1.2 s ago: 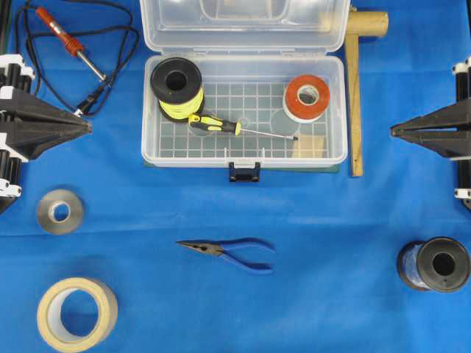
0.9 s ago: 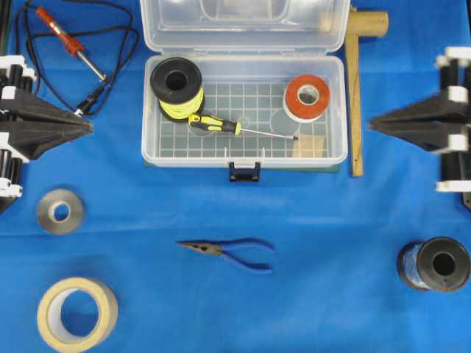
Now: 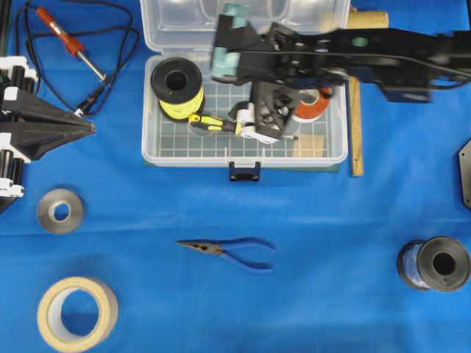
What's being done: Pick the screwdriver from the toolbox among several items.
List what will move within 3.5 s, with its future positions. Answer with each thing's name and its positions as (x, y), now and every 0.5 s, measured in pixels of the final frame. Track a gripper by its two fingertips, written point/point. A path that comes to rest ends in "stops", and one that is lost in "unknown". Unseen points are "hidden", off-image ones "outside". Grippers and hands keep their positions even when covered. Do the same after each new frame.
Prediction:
yellow and black screwdriver: (242, 128) (242, 128) (245, 112) (246, 130) (240, 198) (236, 223) stops
robot's right gripper: (229, 116)/(240, 79) (222, 134)/(232, 101) (229, 127)/(233, 112) (235, 117)/(240, 98) (218, 215)/(223, 197) (211, 234)/(217, 218) (217, 241)/(230, 201) (263, 208)/(272, 158)

